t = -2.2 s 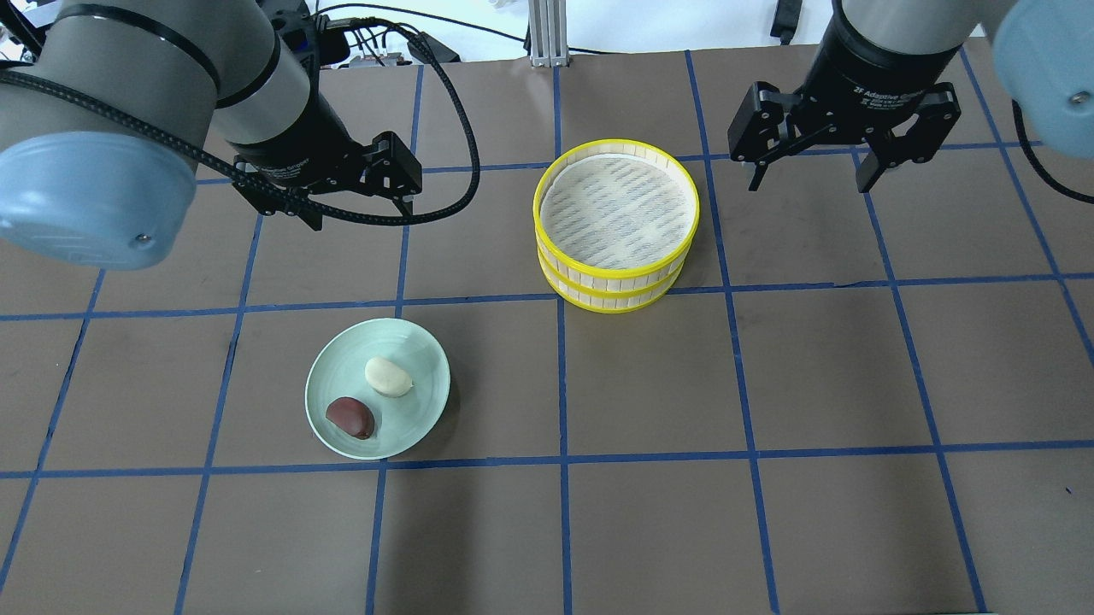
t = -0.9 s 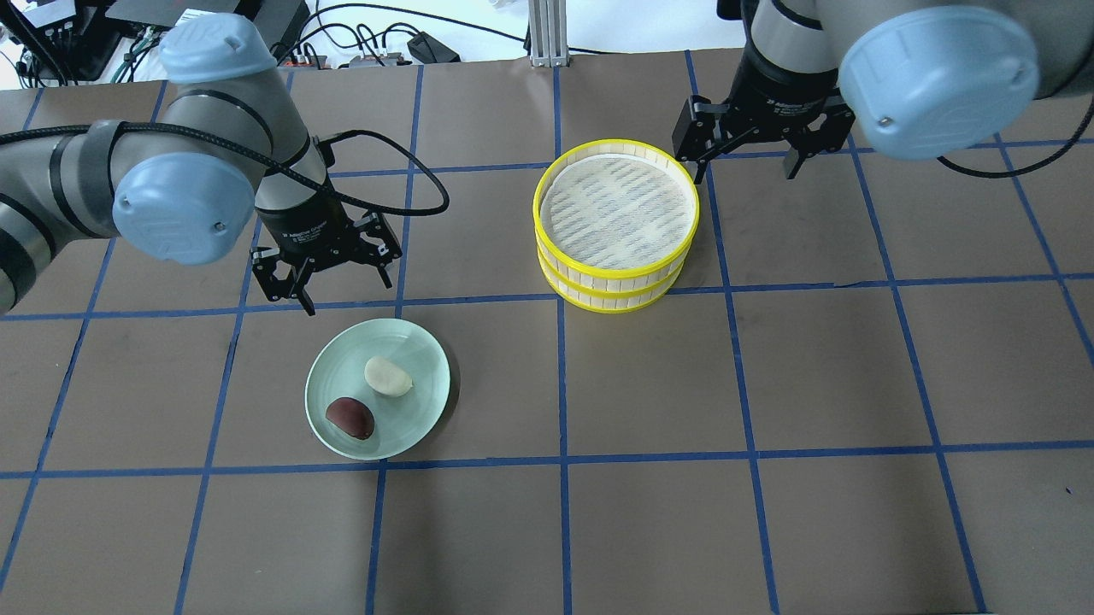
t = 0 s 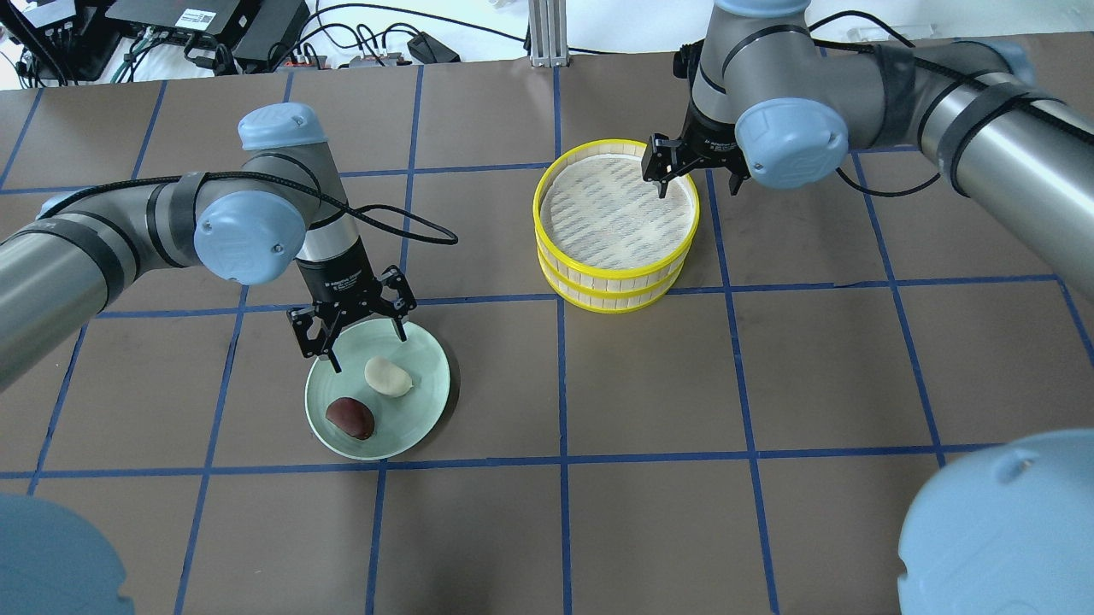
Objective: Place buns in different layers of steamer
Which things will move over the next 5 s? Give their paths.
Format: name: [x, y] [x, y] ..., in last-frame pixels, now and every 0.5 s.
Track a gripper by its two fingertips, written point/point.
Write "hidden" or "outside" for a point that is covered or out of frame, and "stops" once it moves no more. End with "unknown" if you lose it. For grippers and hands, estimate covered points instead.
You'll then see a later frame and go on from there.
white bun: [388, 376] [388, 376] [388, 376] [389, 374] [389, 354] [392, 292] [422, 214] [470, 185] [532, 192] [586, 198] [609, 192]
yellow-rimmed steamer layer: [615, 215] [615, 215] [614, 214] [612, 210] [633, 196] [703, 169] [782, 169] [817, 170] stops
robot's left gripper: [341, 368]/[400, 340] [351, 376]/[405, 350] [356, 381]/[405, 357] [364, 374]/[401, 356] [377, 339]/[382, 337] [364, 277]/[368, 274] [389, 185]/[392, 183] [481, 154]/[484, 152] [551, 168]/[554, 166] [578, 188]/[581, 186] [565, 194]/[592, 164]
robot's right gripper: [665, 191]/[731, 189] [661, 201]/[723, 199] [674, 204]/[705, 203] [689, 204]/[694, 204] [703, 182]/[709, 182] [817, 151]/[824, 151] [895, 153]/[902, 153] [899, 159]/[906, 159] stops

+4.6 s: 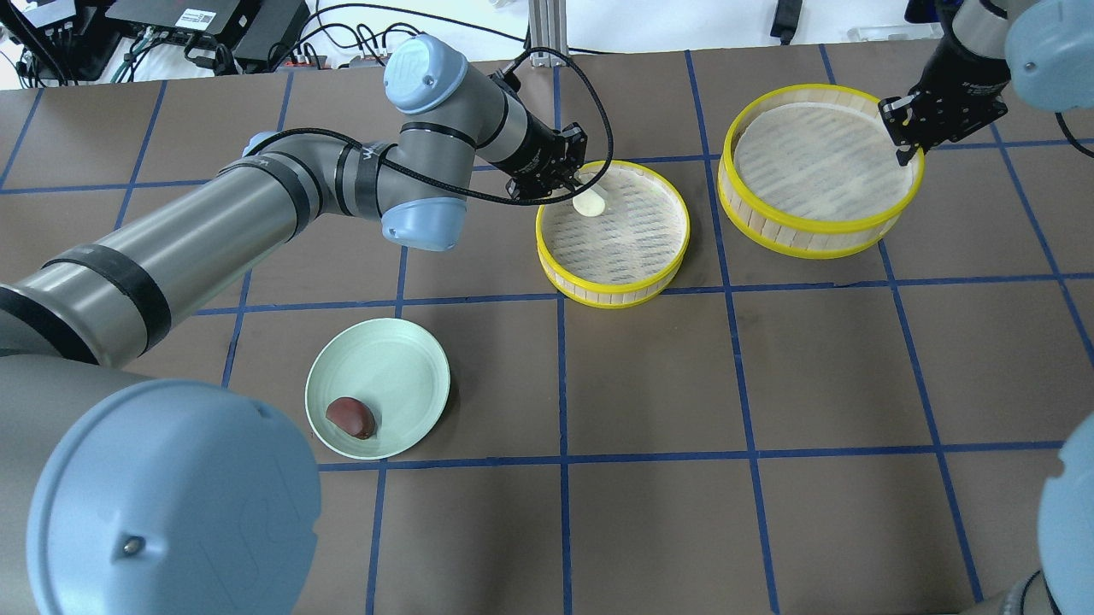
white bun: [586, 198] [612, 191] [612, 191] hidden hidden hidden hidden hidden hidden hidden hidden
yellow-rimmed steamer layer: [820, 171] [820, 171] [796, 162] [693, 158] [621, 173] [609, 200] stops
robot's left gripper: [580, 190]/[583, 187] [560, 191]/[590, 158] [431, 183]/[483, 149] [324, 245]/[386, 218] [318, 337]/[379, 312] [324, 376]/[383, 351] [334, 394]/[386, 372] [336, 405]/[386, 385] [336, 410]/[384, 390] [340, 411]/[381, 394] [356, 391]/[363, 388]
robot's right gripper: [903, 160]/[909, 160] [903, 160]/[909, 160] [878, 152]/[885, 152] [771, 151]/[778, 152] [696, 175]/[702, 175] [687, 200]/[693, 201] stops

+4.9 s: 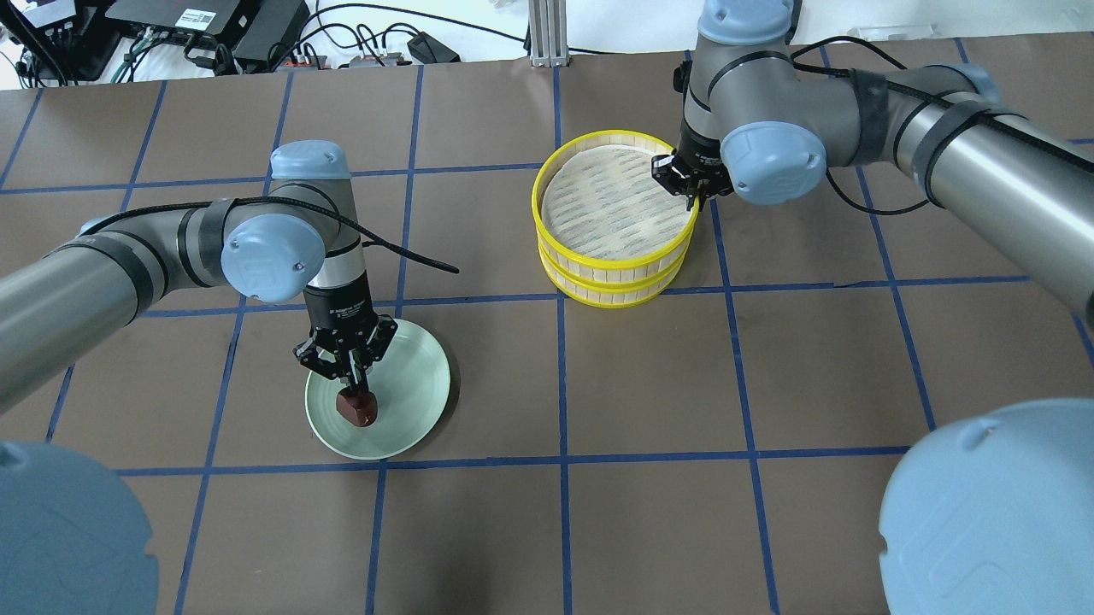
brown bun: [356, 405] [356, 367] [356, 329] [356, 278] [363, 229] [421, 190] [513, 158] [578, 168] [609, 165] [637, 161] [641, 161]
robot's left gripper: [354, 394]/[364, 389] [357, 373]/[360, 371] [353, 325]/[355, 324] [351, 265]/[353, 264] [357, 214]/[359, 213] [425, 148]/[428, 147] [525, 142]/[528, 140] [583, 156]/[585, 154] [582, 172]/[602, 160] [536, 178]/[594, 145] [419, 171]/[485, 148]
robot's right gripper: [692, 204]/[698, 205] [693, 206]/[698, 206] [675, 204]/[716, 205] [677, 185]/[742, 183] [733, 148]/[811, 143] [761, 136]/[850, 130] [759, 142]/[848, 137] [760, 143]/[849, 138] [760, 144]/[849, 139] stops

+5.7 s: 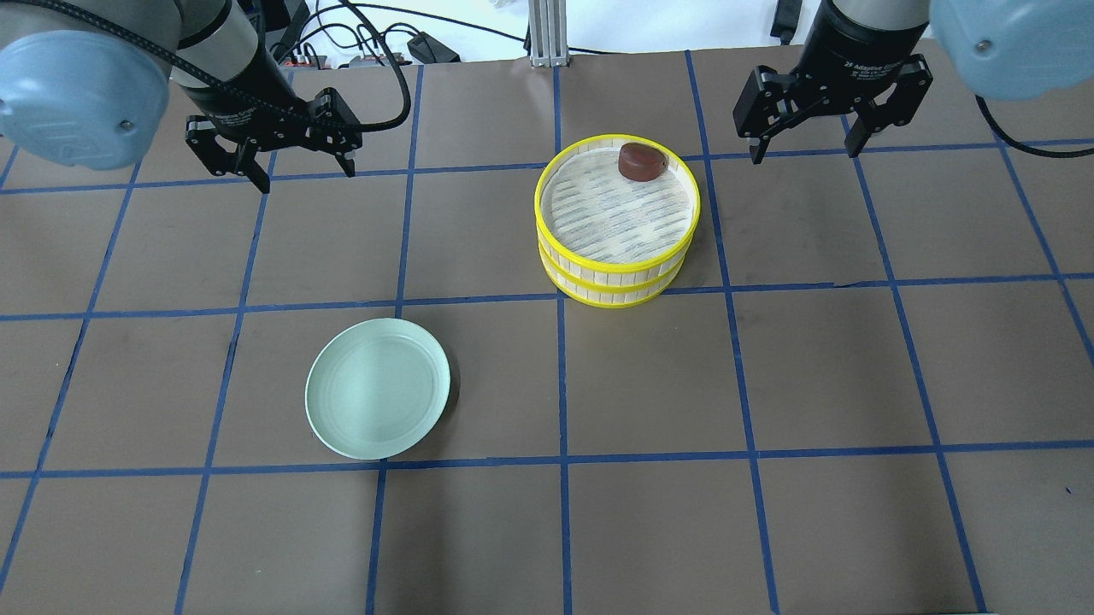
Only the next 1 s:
robot's left gripper: [273, 187]/[350, 171] [235, 204]/[318, 194] [268, 215]/[347, 200]

